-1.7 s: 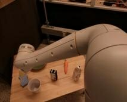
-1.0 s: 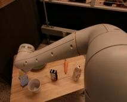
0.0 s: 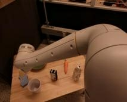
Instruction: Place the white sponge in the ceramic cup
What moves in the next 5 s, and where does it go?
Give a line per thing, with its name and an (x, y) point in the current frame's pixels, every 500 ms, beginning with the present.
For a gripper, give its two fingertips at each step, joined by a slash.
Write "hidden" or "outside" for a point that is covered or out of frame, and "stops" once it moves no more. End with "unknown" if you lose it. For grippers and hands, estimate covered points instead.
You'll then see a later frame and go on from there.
robot's right gripper: (21, 75)/(33, 62) (21, 74)/(33, 61) (11, 67)/(24, 53) (11, 66)/(24, 54) (11, 69)/(23, 57) (10, 71)/(23, 60) (10, 73)/(22, 61) (11, 74)/(23, 63) (12, 76)/(24, 65) (12, 78)/(24, 67) (13, 79)/(25, 68)

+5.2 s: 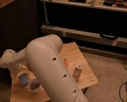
blue sponge: (24, 80) (24, 80) (24, 80) (24, 80) (24, 80) (24, 80) (24, 80) (24, 80) (24, 80) (24, 80) (22, 75)
robot's right gripper: (13, 79)/(25, 69) (13, 80)/(25, 69) (13, 80)/(25, 69) (13, 81)/(24, 70) (14, 82)/(25, 71) (15, 82)/(26, 71) (15, 82)/(26, 72) (15, 82)/(26, 72) (18, 80)/(23, 75) (18, 78)/(23, 74) (17, 71)/(22, 66)

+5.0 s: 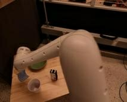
blue sponge: (22, 75) (20, 67) (22, 65) (26, 68) (28, 71) (28, 75) (27, 78) (27, 80) (28, 81) (29, 82) (30, 82)
robot's right gripper: (17, 71)/(22, 66) (15, 63)/(21, 58) (18, 62)/(23, 56) (23, 66)/(27, 60) (25, 69)/(29, 62) (24, 72)/(28, 66) (23, 76)/(27, 69) (22, 79)/(26, 72) (23, 80)/(26, 73) (24, 80)/(28, 73) (25, 81)/(28, 74)

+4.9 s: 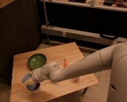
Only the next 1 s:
robot's right gripper: (25, 80)/(28, 74) (24, 85)/(31, 71) (24, 86)/(31, 70)

